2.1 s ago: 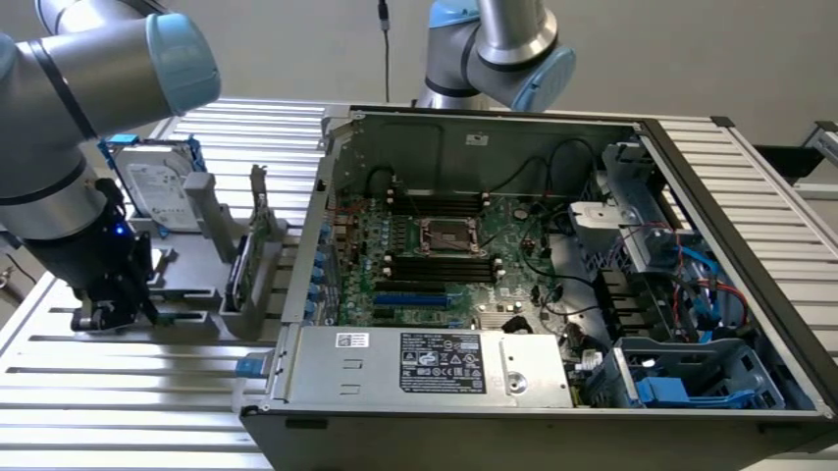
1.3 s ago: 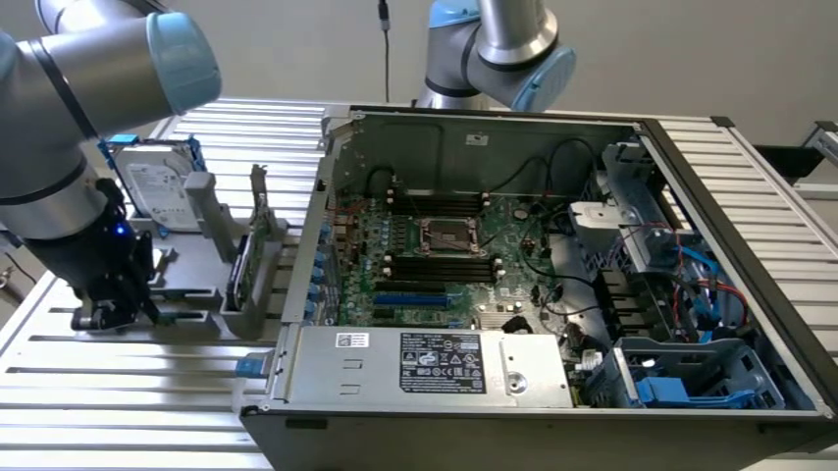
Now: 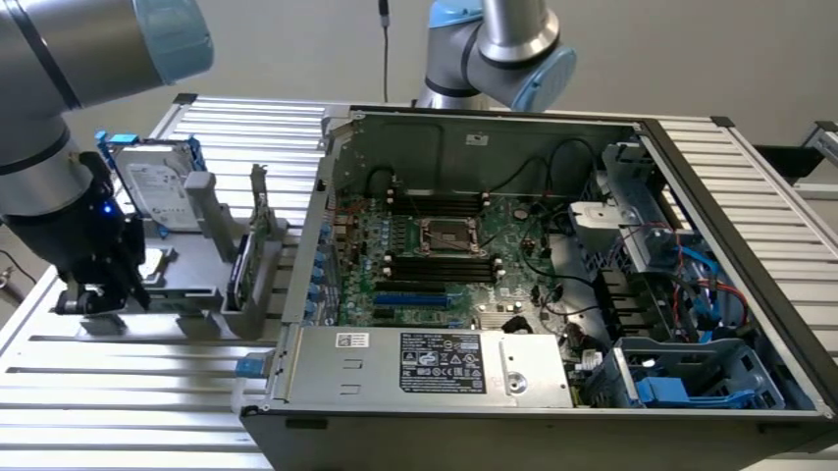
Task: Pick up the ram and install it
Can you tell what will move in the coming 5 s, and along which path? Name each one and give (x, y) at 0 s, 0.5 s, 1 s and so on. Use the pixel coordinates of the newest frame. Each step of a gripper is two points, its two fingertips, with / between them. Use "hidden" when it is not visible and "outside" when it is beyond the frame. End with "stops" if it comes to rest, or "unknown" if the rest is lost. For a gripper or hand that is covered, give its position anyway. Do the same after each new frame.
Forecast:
green RAM stick: (136, 305) (130, 295) (124, 284) (123, 273) (126, 261) (136, 247) (146, 233) (156, 219) (175, 207) (196, 197) (222, 194)
gripper: (139, 306)/(137, 308) (132, 295)/(131, 297) (126, 283)/(124, 286) (121, 272)/(119, 275) (122, 261)/(120, 264) (133, 248)/(131, 251) (146, 234)/(145, 237) (161, 218)/(160, 221) (180, 203)/(178, 206) (202, 192)/(200, 195) (227, 188)/(226, 191)

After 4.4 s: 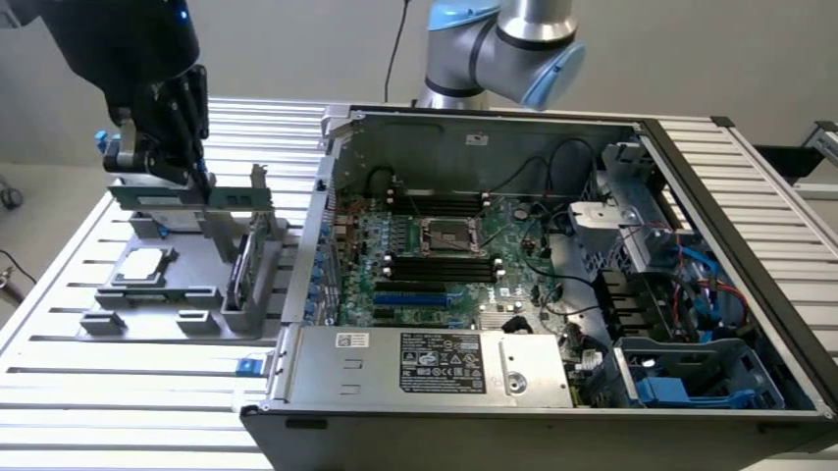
green RAM stick: (191, 198) (217, 195) (242, 192) (268, 189) (294, 187) (323, 185) (349, 184) (373, 182) (390, 176) (407, 172) (425, 175)
gripper: (197, 194)/(196, 197) (222, 189)/(221, 192) (248, 185)/(247, 188) (275, 183)/(274, 186) (301, 182)/(301, 185) (328, 180)/(327, 183) (353, 179)/(353, 182) (377, 178)/(377, 181) (395, 174)/(395, 177) (409, 166)/(409, 169) (427, 163)/(427, 165)

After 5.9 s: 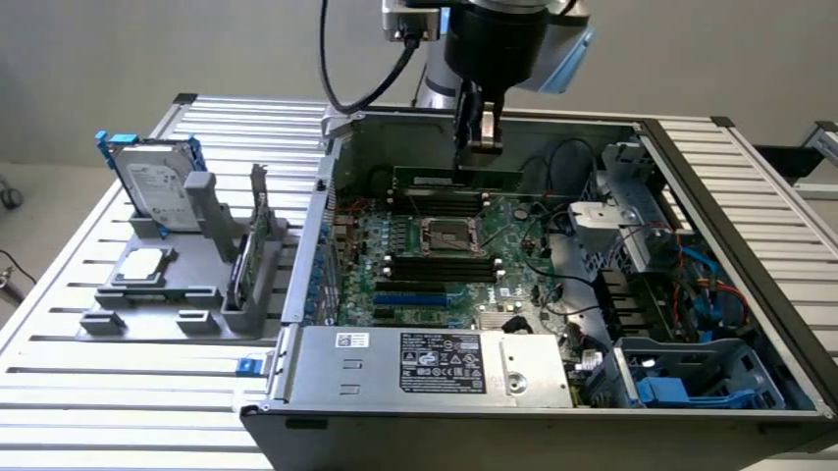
green RAM stick: (457, 179) (460, 183) (458, 188) (457, 190) (457, 191) (457, 191) (457, 191) (457, 193) (454, 196) (447, 202) (445, 207)
gripper: (459, 173)/(460, 175) (463, 180)/(463, 182) (462, 184)/(462, 187) (461, 187)/(461, 189) (461, 187)/(461, 190) (461, 188)/(461, 190) (461, 188)/(461, 190) (461, 188)/(461, 191) (459, 191)/(460, 193) (448, 197)/(449, 199) (448, 202)/(448, 204)

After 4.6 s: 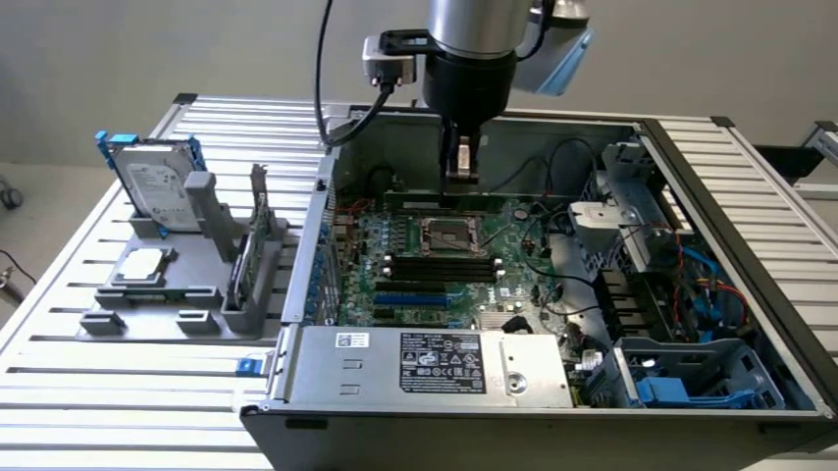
green RAM stick: (445, 203) (445, 208) (445, 214) (445, 219) (446, 225) (449, 231) (452, 237) (453, 243) (451, 250) (449, 256) (448, 258)
gripper: (447, 198)/(447, 200) (448, 203)/(448, 206) (447, 209)/(447, 212) (446, 215)/(446, 217) (447, 221)/(447, 223) (452, 226)/(452, 229) (455, 232)/(455, 234) (455, 238)/(455, 240) (455, 245)/(455, 247) (454, 251)/(454, 253) (451, 255)/(451, 257)

